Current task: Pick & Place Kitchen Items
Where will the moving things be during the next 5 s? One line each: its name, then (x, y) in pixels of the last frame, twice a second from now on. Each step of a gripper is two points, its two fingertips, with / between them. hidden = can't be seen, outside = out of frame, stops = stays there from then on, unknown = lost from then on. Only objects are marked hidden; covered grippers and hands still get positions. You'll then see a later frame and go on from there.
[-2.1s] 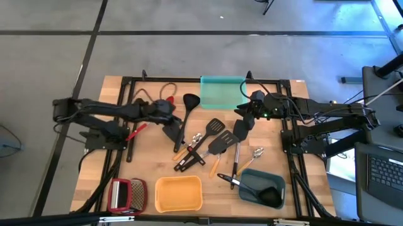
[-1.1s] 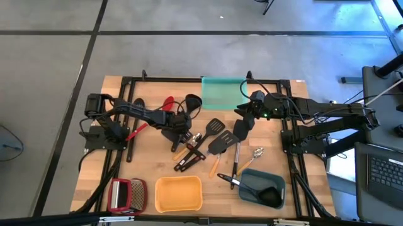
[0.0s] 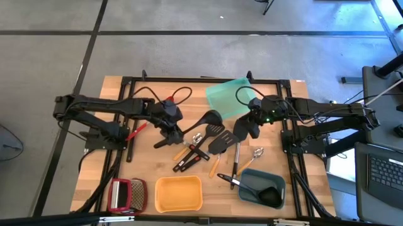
black plastic ladle: (191, 128) (193, 125) (193, 126) (194, 131) (196, 129) (199, 122) (201, 118) (204, 122) (211, 130) (223, 140) (240, 161)
robot's left gripper: (183, 134)/(183, 135) (185, 132)/(185, 133) (185, 132)/(185, 133) (185, 137)/(185, 137) (190, 138)/(190, 138) (193, 129)/(193, 129) (195, 127)/(195, 127) (196, 122)/(196, 122) (197, 96)/(198, 97) (196, 91)/(198, 92) (198, 84)/(200, 84)
robot's right gripper: (238, 124)/(239, 120) (236, 123)/(238, 119) (232, 118)/(233, 114) (217, 114)/(217, 108) (208, 123)/(206, 116) (205, 125)/(202, 117) (203, 121)/(200, 113) (206, 121)/(206, 119) (210, 133)/(210, 131) (224, 141)/(224, 139) (241, 163)/(242, 161)

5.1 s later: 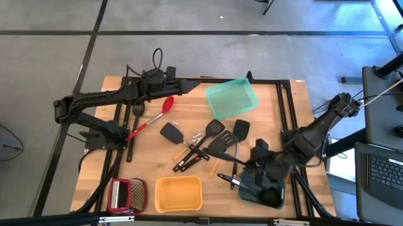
black plastic ladle: (244, 166) (246, 174) (249, 182) (252, 190) stops
black ladle with steel-trimmed handle: (252, 190) (252, 190) (252, 190) (252, 190) (253, 190) (254, 188) (254, 187) (257, 183) stops
robot's left gripper: (198, 83)/(200, 83) (199, 85)/(201, 85) (202, 95)/(204, 95) (202, 97)/(204, 97) (202, 98)/(203, 99) stops
robot's right gripper: (243, 169)/(244, 166) (245, 183)/(245, 181) (248, 192)/(248, 190) (247, 191)/(248, 188) (249, 190)/(249, 186) (250, 191)/(250, 187) (250, 190)/(251, 186) (252, 190)/(252, 185) (254, 189)/(255, 185) (252, 189)/(254, 181) (251, 191)/(255, 179)

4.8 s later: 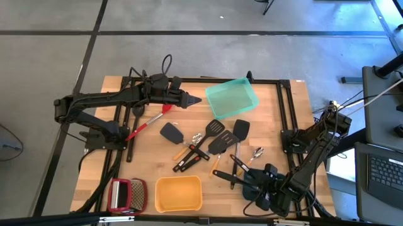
robot's left gripper: (199, 99)/(202, 100) (199, 99)/(202, 100) (200, 100)/(202, 101) (200, 98)/(202, 99) (201, 98)/(203, 100) (189, 111)/(191, 114) (185, 114)/(188, 117) (191, 121)/(194, 124) (201, 132)/(204, 136) (204, 134)/(207, 139) (206, 135)/(209, 140)
robot's right gripper: (251, 191)/(255, 179) (251, 191)/(255, 179) (253, 189)/(257, 177) (253, 195)/(258, 182) (255, 212)/(260, 200) (259, 191)/(268, 182) (254, 165)/(260, 156) (258, 148)/(260, 143) (255, 129)/(258, 125) (251, 116)/(254, 112) (250, 115)/(253, 111)

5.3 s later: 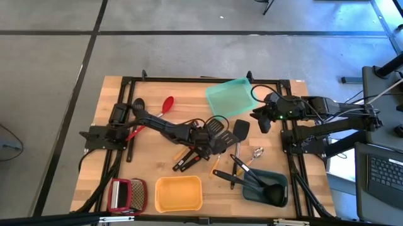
black plastic slotted spatula: (200, 142) (198, 139) (196, 136) (196, 136) (197, 137) (197, 137) (196, 136) (203, 134) (212, 132) (216, 133) (220, 135)
metal spoon with wooden handle: (188, 147) (186, 146) (185, 146) (185, 145) (186, 146) (185, 145) (182, 143) (179, 145) stops
robot's left gripper: (205, 135)/(208, 141) (202, 130)/(205, 136) (202, 124)/(205, 131) (199, 122)/(203, 128) (197, 128)/(202, 133) (198, 132)/(200, 133) (198, 129)/(199, 130) (206, 130)/(208, 131) (217, 128)/(218, 129) (220, 128)/(221, 129) (227, 131)/(228, 132)

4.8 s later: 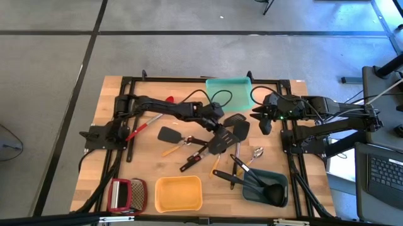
black plastic slotted spatula: (218, 135) (224, 134) (229, 125) (231, 109) (230, 89) (228, 84) (220, 94) (211, 101) (211, 107) (210, 113) (210, 116)
robot's left gripper: (223, 131)/(224, 132) (230, 131)/(231, 132) (234, 124)/(235, 125) (236, 104)/(236, 104) (236, 82)/(236, 82) (232, 77)/(231, 77) (227, 89)/(226, 87) (224, 100)/(224, 97) (221, 110)/(222, 108) (222, 114)/(223, 112) (222, 114)/(222, 112)
robot's right gripper: (250, 115)/(252, 111) (250, 115)/(252, 111) (250, 116)/(252, 111) (250, 120)/(252, 116) (242, 123)/(241, 119) (240, 106)/(237, 106) (248, 91)/(244, 89) (250, 100)/(246, 97) (257, 93)/(252, 89) (250, 99)/(243, 92) (248, 103)/(242, 97)

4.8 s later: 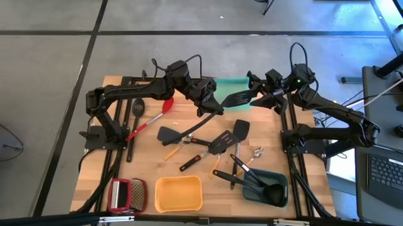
black plastic slotted spatula: (210, 116) (210, 117) (212, 117) (212, 113) (213, 110) (217, 106) (219, 102) (220, 98) stops
robot's left gripper: (222, 113)/(223, 111) (222, 114)/(222, 113) (221, 116)/(221, 113) (218, 106)/(218, 104) (214, 97)/(215, 94) (212, 83)/(212, 83) (185, 96)/(185, 101) (194, 103)/(194, 109) stops
robot's right gripper: (250, 103)/(243, 97) (241, 104)/(237, 99) (234, 101)/(234, 101) (234, 100)/(234, 100) (232, 103)/(232, 103) (232, 106)/(232, 106) (237, 101)/(238, 102) (239, 98)/(239, 98) stops

